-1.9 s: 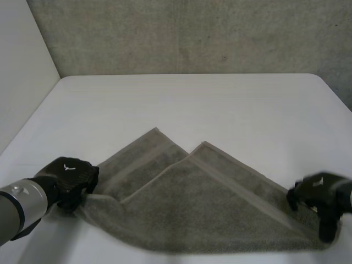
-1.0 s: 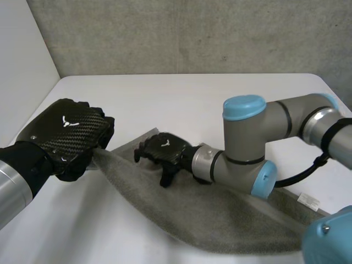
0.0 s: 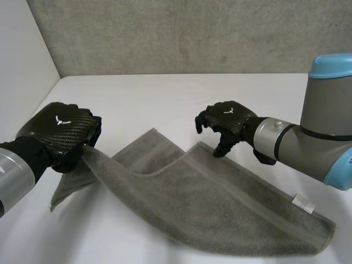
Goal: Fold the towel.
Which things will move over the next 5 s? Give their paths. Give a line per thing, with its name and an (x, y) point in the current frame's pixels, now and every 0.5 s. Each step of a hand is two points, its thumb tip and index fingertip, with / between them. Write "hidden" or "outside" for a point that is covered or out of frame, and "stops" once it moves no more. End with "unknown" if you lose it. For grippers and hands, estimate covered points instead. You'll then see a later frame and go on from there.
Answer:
gray towel: (193, 199) (192, 199) (195, 199) (210, 202) (225, 205) (222, 166) (177, 44) (206, 145) (199, 164) stops
left robot hand: (81, 154)/(92, 144) (82, 157)/(94, 146) (85, 162)/(97, 151) (96, 177)/(107, 166) (107, 191)/(117, 180) (111, 143)/(119, 137) (101, 50)/(110, 43) (132, 181)/(139, 171) (136, 175)/(156, 146) (138, 186)/(158, 158) (138, 188)/(158, 161)
right robot hand: (217, 155)/(199, 132) (192, 157)/(176, 138) (177, 159)/(163, 143) (200, 164)/(185, 148) (223, 170)/(208, 153) (232, 115)/(222, 103) (235, 54)/(223, 42) (225, 152)/(214, 140) (231, 152)/(224, 141) (240, 153)/(230, 140) (244, 144)/(225, 126)

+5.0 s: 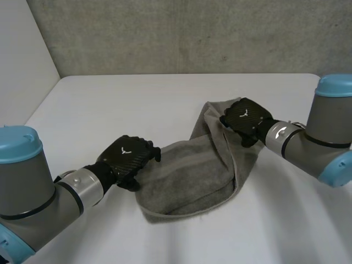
gray towel: (199, 164) (199, 164) (218, 153) (239, 156) (245, 144) (242, 113) (240, 82) (216, 88) (185, 75) (166, 107) (166, 139)
left robot hand: (138, 188)/(158, 161) (135, 187)/(156, 159) (135, 188)/(156, 161) (157, 203)/(179, 177) (158, 175)/(178, 153) (135, 113)/(151, 97) (113, 51)/(124, 40) (101, 35)/(111, 27) (86, 39)/(95, 28) (99, 126)/(107, 114) (112, 179)/(124, 163)
right robot hand: (244, 144)/(225, 126) (241, 136)/(225, 123) (287, 122)/(279, 113) (316, 126)/(313, 119) (323, 110)/(320, 102) (337, 70)/(336, 59) (351, 30)/(351, 16) (319, 20)/(314, 8) (291, 35)/(282, 23) (279, 117)/(271, 107) (277, 156)/(272, 149)

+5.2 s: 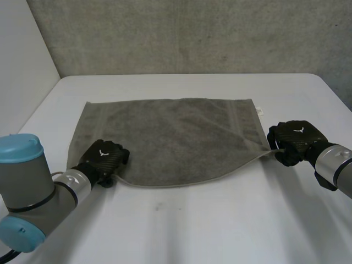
gray towel: (167, 140) (175, 151) (181, 155) (181, 147) (183, 145) (185, 146) (187, 146) (206, 151) (201, 156) (202, 157) (194, 159)
left robot hand: (112, 181)/(125, 162) (95, 191)/(108, 178) (91, 179)/(102, 170) (105, 135)/(114, 128) (109, 133)/(120, 115) (109, 141)/(124, 110) (110, 150)/(128, 104) (108, 150)/(126, 101) (126, 147)/(148, 96) (145, 163)/(167, 116) (140, 165)/(157, 116)
right robot hand: (277, 156)/(273, 148) (301, 174)/(293, 168) (304, 168)/(296, 161) (277, 123)/(270, 115) (278, 123)/(272, 115) (286, 135)/(280, 126) (294, 146)/(288, 137) (239, 139)/(228, 125) (205, 155)/(186, 123) (246, 163)/(232, 138) (231, 163)/(216, 137)

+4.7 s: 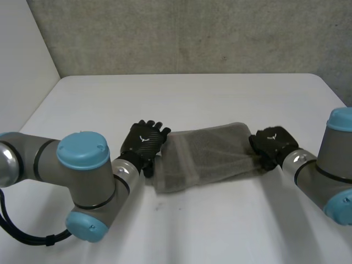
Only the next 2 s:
gray towel: (204, 157) (187, 160) (178, 161) stops
left robot hand: (149, 175)/(169, 130) (133, 158)/(148, 107) (150, 154)/(164, 100) (163, 162)/(179, 111) (150, 163)/(167, 113)
right robot hand: (262, 162)/(254, 148) (211, 163)/(191, 129) (195, 161)/(175, 115) (209, 152)/(194, 108) (207, 146)/(191, 102)

